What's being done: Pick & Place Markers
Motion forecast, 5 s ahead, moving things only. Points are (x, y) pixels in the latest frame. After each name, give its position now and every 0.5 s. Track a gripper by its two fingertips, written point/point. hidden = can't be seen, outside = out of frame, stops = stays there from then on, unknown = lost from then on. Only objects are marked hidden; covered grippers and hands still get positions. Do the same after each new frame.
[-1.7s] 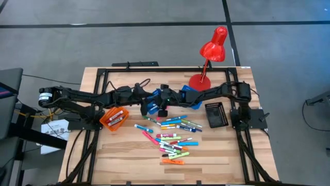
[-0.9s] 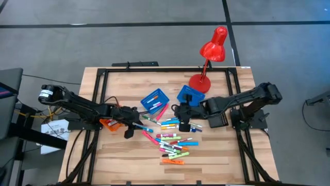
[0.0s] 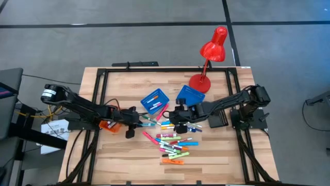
orange basket: (113, 120) (113, 120) (113, 120) (116, 120) (125, 121) (129, 121) stops
light blue capped marker: (146, 125) hidden hidden hidden hidden hidden hidden (137, 121) stops
blue highlighter: (171, 122) (171, 122) (171, 122) (171, 122) (171, 122) (171, 122) (171, 122) (171, 122) (172, 122) (172, 121) (173, 115)
thin purple marker: (192, 128) (192, 128) (192, 128) (192, 128) (192, 128) (192, 128) (192, 128) (192, 128) (195, 129) (198, 130) (200, 130)
dark blue capped marker: (186, 129) (186, 129) (186, 129) (186, 129) (186, 129) (186, 129) (186, 129) (186, 129) (188, 130) (190, 135) (191, 138)
robot's left gripper: (143, 124)/(143, 126) (125, 115)/(126, 117) (109, 116)/(110, 118) (114, 119)/(116, 121) (133, 117)/(134, 121) (138, 116)/(139, 120) (148, 114)/(148, 119) (151, 122)/(151, 127) stops
robot's right gripper: (173, 117)/(173, 112) (173, 117)/(173, 112) (173, 117)/(173, 113) (173, 118)/(173, 113) (173, 118)/(173, 114) (173, 118)/(172, 113) (168, 120)/(168, 115) (174, 121)/(174, 117) (174, 125)/(174, 121) (173, 125)/(173, 122) (173, 120)/(173, 117)

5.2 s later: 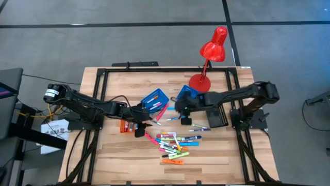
blue highlighter: (177, 108) (189, 97) (189, 97) stops
thin blue and white marker: (177, 118) (177, 118) (177, 118) (177, 118) (177, 118) (177, 118) (176, 117) (179, 117) (195, 111) (207, 111) (214, 116)
robot's right gripper: (178, 109)/(178, 106) (190, 100)/(191, 98) (190, 100)/(191, 97) (188, 103)/(190, 99) (179, 113)/(180, 109) (179, 120)/(178, 117) (177, 118)/(176, 117) (178, 119)/(178, 118) (201, 108)/(201, 107) (208, 112)/(209, 111) (217, 116)/(218, 114)

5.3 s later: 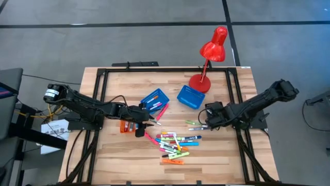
thin light green marker: (196, 124) (196, 124) (196, 124) hidden (190, 128) (188, 129) (188, 131) (188, 133) (188, 134) (188, 133) (202, 118)
thin purple marker: (200, 129) (200, 129) (200, 129) (201, 135) stops
robot's right gripper: (216, 114)/(217, 113) (200, 115)/(201, 114) (196, 124)/(197, 122) (198, 124)/(198, 122) (194, 126)/(193, 124) (194, 128)/(194, 126) (187, 122)/(186, 120) (198, 131)/(197, 126) (199, 131)/(197, 127) (197, 128)/(196, 126) (208, 115)/(208, 114)

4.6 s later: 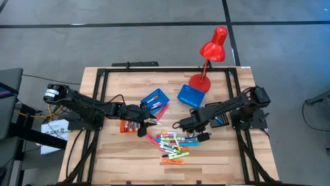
thin light green marker: (189, 132) (206, 115) hidden hidden hidden (217, 115) stops
thin purple marker: (201, 136) (201, 136) (201, 136) (201, 136) (201, 136) (201, 136) (201, 136) hidden hidden (219, 116) (219, 116)
robot's left gripper: (156, 119)/(156, 124) (156, 119)/(156, 124) (159, 113)/(159, 119) (160, 112)/(159, 118) (160, 113)/(159, 118) (161, 112)/(160, 117) (161, 111)/(160, 117) (161, 112)/(160, 117) (161, 112)/(160, 117) (161, 111)/(160, 117) (160, 117)/(159, 123)
robot's right gripper: (198, 126)/(198, 125) (210, 114)/(211, 113) (216, 115)/(217, 113) (206, 116)/(207, 113) (203, 135)/(203, 132) (206, 139)/(206, 135) (202, 137)/(202, 136) (216, 115)/(216, 115) (218, 117)/(219, 116) (213, 115)/(214, 113) (191, 113)/(191, 110)

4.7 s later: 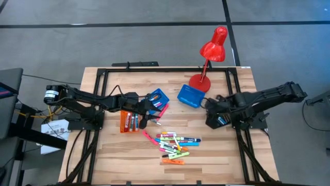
thin dark green marker: (152, 120) (152, 120) (152, 120) (151, 120) (150, 120) (151, 119) (151, 120) (151, 120) (154, 115) (157, 107) (171, 121)
robot's left gripper: (161, 112)/(160, 118) (159, 116)/(158, 122) (154, 117)/(154, 122) (156, 120)/(156, 124) (155, 121)/(155, 123) (157, 120)/(157, 120) (154, 120)/(154, 124) (154, 122)/(154, 122) (158, 117)/(158, 118) (159, 107)/(159, 108) (160, 106)/(160, 107)
robot's right gripper: (206, 114)/(207, 112) (187, 111)/(187, 108) (185, 113)/(185, 110) (183, 110)/(183, 107) (181, 100)/(181, 98) (180, 94)/(180, 91) (173, 99)/(173, 94) (172, 99)/(172, 93) (172, 100)/(172, 94) (166, 104)/(166, 98) (159, 108)/(160, 103)

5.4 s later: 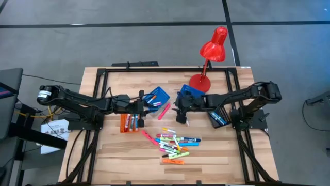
thin dark green marker: (183, 116) (190, 115) (192, 115) (192, 114) (193, 113) hidden hidden hidden hidden hidden (217, 115)
robot's right gripper: (172, 109)/(174, 104) (190, 110)/(193, 107) (194, 114)/(197, 111) (192, 116)/(195, 113) (192, 113)/(192, 113) (198, 115)/(198, 115) (213, 113)/(213, 113) (215, 114)/(218, 113) (207, 117)/(209, 115) (192, 132)/(193, 129) (192, 140)/(193, 136)

